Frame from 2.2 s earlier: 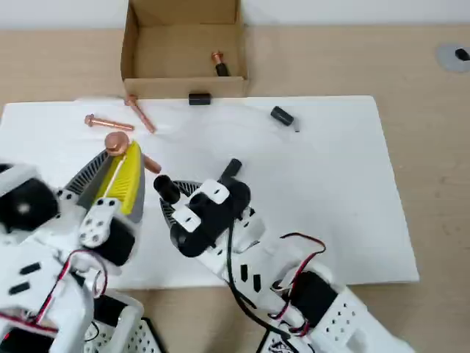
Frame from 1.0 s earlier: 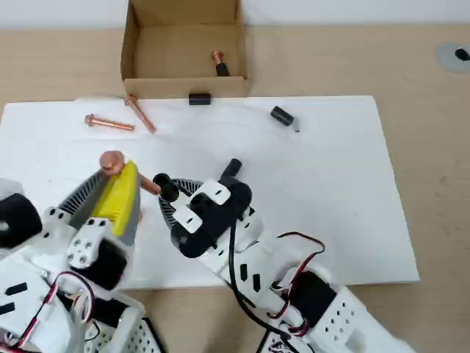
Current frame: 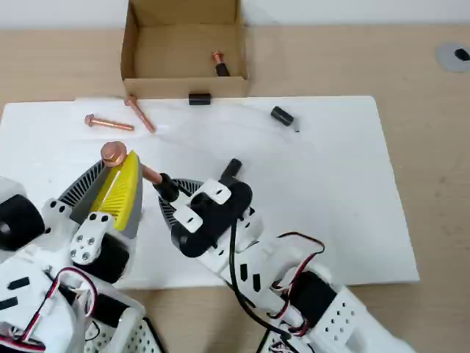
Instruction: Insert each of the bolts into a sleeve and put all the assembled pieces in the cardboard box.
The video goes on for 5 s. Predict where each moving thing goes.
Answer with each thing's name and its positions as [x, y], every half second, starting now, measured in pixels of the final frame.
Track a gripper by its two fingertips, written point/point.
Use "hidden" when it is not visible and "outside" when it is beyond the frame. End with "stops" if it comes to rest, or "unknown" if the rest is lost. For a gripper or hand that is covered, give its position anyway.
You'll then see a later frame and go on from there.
copper bolt: [132, 164] [142, 165] [145, 166] [151, 172] [169, 173] [190, 166] hidden hidden hidden hidden hidden
black sleeve: [166, 188] [166, 190] [167, 190] [168, 191] [178, 182] [192, 167] hidden hidden hidden hidden [224, 52]
assembled copper bolt with black sleeve: [221, 68] [221, 68] [221, 68] [221, 68] [221, 68] [221, 68] hidden hidden hidden hidden [179, 72]
left gripper: [112, 157]/[133, 151] [124, 154]/[143, 150] [129, 154]/[148, 151] [136, 160]/[153, 157] [136, 173]/[156, 172] [120, 178]/[146, 179] [99, 166]/[126, 165] [84, 153]/[113, 146] [86, 138]/[103, 142] [88, 124]/[93, 138] [90, 109]/[82, 134]
right gripper: [159, 195]/[174, 179] [159, 197]/[174, 182] [160, 197]/[175, 182] [161, 198]/[175, 183] [170, 188]/[185, 174] [192, 136]/[207, 126] [211, 46]/[226, 42] [217, 53]/[231, 50] [216, 55]/[233, 51] [216, 57]/[235, 53] [216, 59]/[236, 54]

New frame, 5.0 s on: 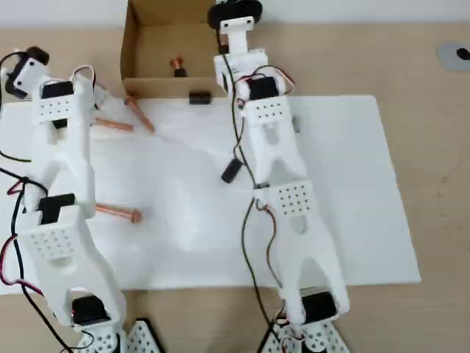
assembled copper bolt with black sleeve: [179, 72] [173, 72] [180, 72] [191, 71] [209, 70] [217, 70] stops
copper bolt: [109, 123] [109, 123] [115, 130] [144, 170] [155, 172] stops
copper bolt: [140, 113] [140, 113] [139, 113] [139, 115] [139, 115] [139, 115] [139, 115] [139, 115] [140, 115] [139, 115] [125, 113]
left gripper: [90, 109]/[82, 134] [91, 109]/[82, 134] [99, 110]/[89, 131] [105, 113]/[95, 130] [88, 91]/[77, 109] [99, 91]/[83, 111] [126, 96]/[107, 115] [153, 102]/[132, 119] [149, 110]/[137, 120] [146, 112]/[137, 120] [128, 102]/[127, 105]
right gripper: [216, 59]/[236, 54] [217, 59]/[238, 54] [220, 60]/[240, 55] [231, 60]/[248, 57] [298, 54]/[318, 55] [391, 57]/[412, 62] [406, 76]/[426, 85] [397, 91]/[419, 101] [398, 93]/[420, 103] [399, 93]/[421, 104] [358, 100]/[380, 101]

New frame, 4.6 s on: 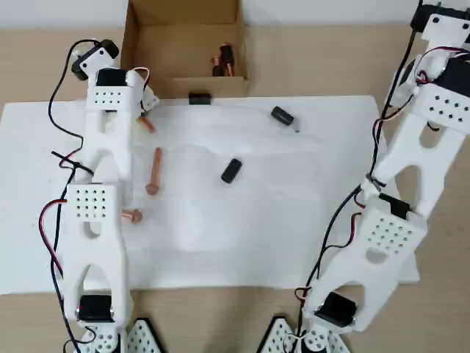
copper bolt: [139, 115] [122, 113] [105, 110] [87, 123] [81, 143] [83, 150] [84, 153] [90, 153] [85, 147] stops
left gripper: [146, 112]/[137, 120] [124, 100]/[124, 101] [101, 87]/[111, 82] [84, 118]/[99, 110] [78, 150]/[94, 144] [78, 156]/[94, 152] [80, 159]/[95, 154] [86, 158]/[100, 153] [81, 150]/[95, 145] [78, 146]/[93, 142] [80, 143]/[96, 139]
right gripper: [399, 93]/[421, 104] [348, 101]/[370, 100] [298, 109]/[320, 96] [277, 118]/[297, 99] [277, 123]/[296, 106] [273, 125]/[286, 111] [260, 116]/[272, 103] [235, 73]/[248, 61] [241, 50]/[259, 40] [258, 94]/[277, 84] [218, 156]/[235, 143]

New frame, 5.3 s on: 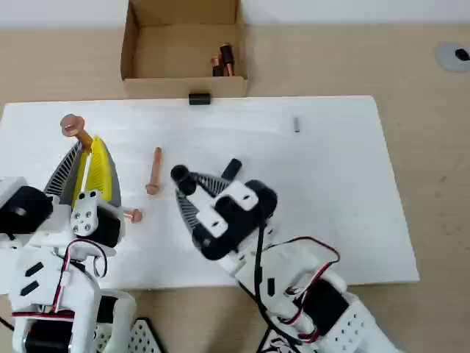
copper bolt: [86, 143] [134, 150] [130, 166] [130, 171] [130, 171] [144, 177] [135, 168] [135, 163] [142, 166] [146, 168] [159, 178]
black sleeve: [184, 180] [165, 208] [164, 208] [164, 208] [164, 208] [164, 204] [164, 203] [164, 203] [165, 203] [166, 202] [171, 200]
left gripper: [81, 140]/[97, 136] [128, 149]/[145, 146] [123, 164]/[140, 163] [123, 168]/[140, 166] [123, 170]/[140, 167] [137, 174]/[153, 173] [128, 165]/[144, 162] [128, 161]/[144, 158] [136, 163]/[152, 161] [139, 165]/[155, 163] [151, 177]/[167, 176]
right gripper: [176, 189]/[192, 173] [159, 216]/[173, 200] [159, 216]/[173, 200] [159, 216]/[173, 200] [159, 216]/[173, 200] [158, 213]/[172, 196] [157, 213]/[171, 195] [157, 213]/[171, 195] [158, 213]/[172, 195] [159, 212]/[173, 194] [165, 208]/[179, 190]

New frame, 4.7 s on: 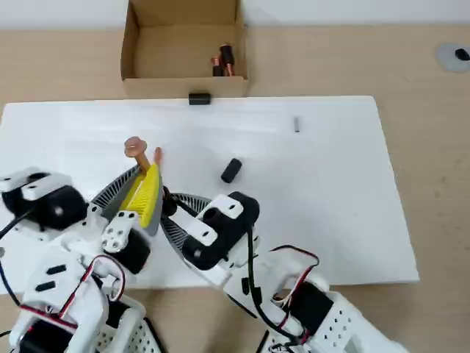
copper bolt: [147, 168] [167, 184] [193, 177] [214, 152] hidden hidden hidden hidden [211, 65] stops
black sleeve: [167, 201] [174, 198] [192, 180] [213, 156] hidden hidden hidden hidden [206, 67] stops
left gripper: [140, 165]/[156, 164] [158, 184]/[174, 185] [154, 199]/[173, 201] [111, 197]/[133, 195] [80, 184]/[104, 178] [80, 185]/[104, 179] [81, 185]/[105, 180] [108, 192]/[112, 189] [146, 199]/[125, 198] [156, 190]/[138, 190] [167, 182]/[151, 181]
right gripper: [160, 211]/[174, 193] [169, 206]/[182, 188] [185, 186]/[201, 170] [206, 114]/[226, 106] [214, 50]/[231, 45] [212, 60]/[228, 53] [209, 70]/[225, 62] [218, 68]/[236, 59] [245, 59]/[268, 51] [316, 50]/[340, 48] [386, 42]/[412, 45]

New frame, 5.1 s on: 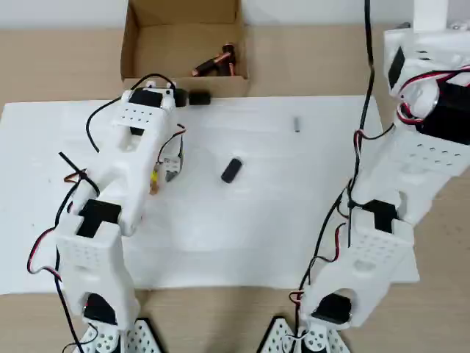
copper bolt: [155, 172] [139, 165] [134, 162] [130, 159] [123, 155] [116, 150] [112, 148] [110, 146] [110, 146] [111, 146] [112, 149]
left gripper: [169, 180]/[154, 179] [152, 174]/[137, 174] [145, 171]/[132, 171] [140, 173]/[126, 169] [131, 176]/[117, 165] [123, 178]/[107, 161] [114, 172]/[99, 157] [88, 137]/[78, 145] [91, 138]/[87, 155] [99, 140]/[98, 162] [101, 143]/[99, 160]
right gripper: [400, 40]/[426, 44] [396, 49]/[421, 54] [389, 60]/[414, 64] [385, 67]/[410, 71] [384, 70]/[408, 75] [382, 74]/[406, 78] [376, 77]/[401, 81] [356, 88]/[381, 88] [321, 90]/[346, 85] [295, 91]/[319, 83] [289, 91]/[313, 82]

